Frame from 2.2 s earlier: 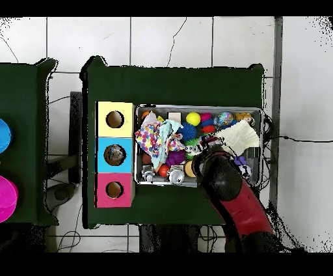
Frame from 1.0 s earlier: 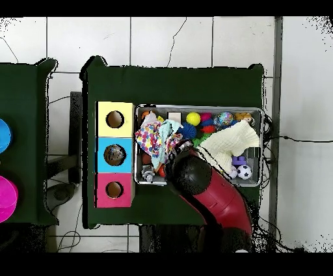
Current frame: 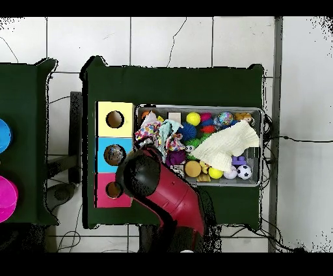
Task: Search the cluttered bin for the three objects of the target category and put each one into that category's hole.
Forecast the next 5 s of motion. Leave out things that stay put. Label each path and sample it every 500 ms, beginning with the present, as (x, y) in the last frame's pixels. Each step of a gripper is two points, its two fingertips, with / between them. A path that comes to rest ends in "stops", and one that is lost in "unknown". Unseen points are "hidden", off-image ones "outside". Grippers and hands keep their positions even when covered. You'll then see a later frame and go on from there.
crushed clear bottle with pale cap: (155, 142) (142, 149) (135, 154) (134, 152) (132, 153) (129, 157) (123, 160) (119, 162) (120, 160) (120, 158) (119, 157)
gripper: (155, 142)/(159, 148) (141, 149)/(144, 156) (134, 154)/(137, 161) (138, 149)/(141, 155) (137, 151)/(139, 157) (134, 154)/(137, 161) (128, 158)/(130, 164) (124, 159)/(126, 166) (125, 157)/(127, 163) (126, 155)/(128, 162) (125, 153)/(127, 160)

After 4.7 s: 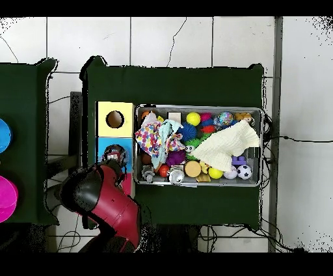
gripper: (126, 155)/(127, 161) (125, 153)/(127, 160) (125, 153)/(127, 160) (124, 153)/(126, 159) (124, 153)/(126, 159) (124, 153)/(126, 159) (124, 153)/(126, 159) (124, 153)/(125, 159) (121, 152)/(122, 159) stops

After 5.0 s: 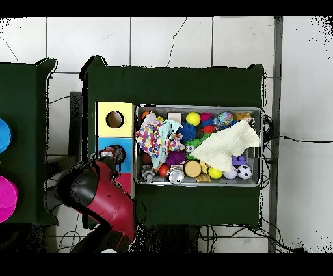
gripper: (119, 152)/(121, 159) (119, 150)/(121, 160) (119, 149)/(121, 159) (119, 150)/(121, 161) (124, 159)/(126, 170) (144, 153)/(145, 164) (172, 139)/(171, 150) (169, 139)/(170, 149) (155, 140)/(157, 150) (155, 141)/(157, 150) (163, 147)/(166, 157)

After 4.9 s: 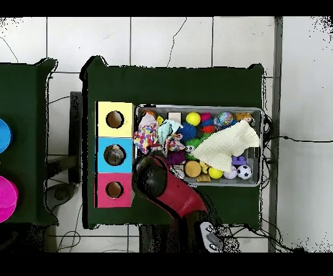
gripper: (161, 146)/(163, 156) (180, 148)/(183, 158) (197, 137)/(200, 147) (223, 132)/(227, 141) (242, 124)/(246, 134) (233, 117)/(237, 126) (220, 110)/(225, 119) (218, 110)/(223, 118) (219, 111)/(225, 119) (225, 112)/(230, 119) (227, 114)/(233, 121)

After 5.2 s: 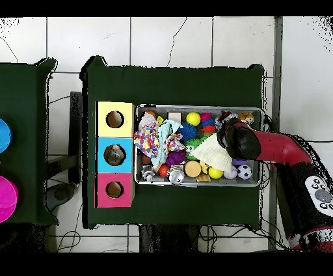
crushed clear plastic bottle: (221, 122) (221, 122) (221, 122) (221, 122) (221, 122) (221, 122) (221, 122) (218, 122) (214, 122) stops
gripper: (228, 114)/(234, 121) (228, 114)/(234, 121) (228, 114)/(235, 121) (226, 119)/(232, 126) (224, 127)/(230, 134) (226, 130)/(231, 137) (226, 128)/(231, 135) (220, 126)/(226, 133) (208, 126)/(215, 132) (195, 135)/(201, 141) (199, 140)/(205, 147)

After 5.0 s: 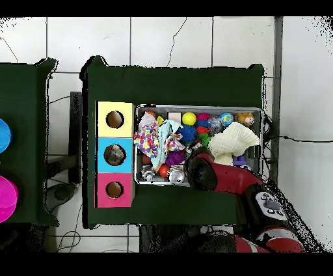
gripper: (200, 140)/(206, 147) (208, 143)/(214, 150) (219, 142)/(224, 150) (223, 132)/(228, 140) (224, 120)/(229, 128) (220, 118)/(224, 126) (215, 122)/(220, 129) (214, 122)/(219, 129) (218, 121)/(222, 128) (219, 121)/(224, 128) (220, 124)/(225, 131)

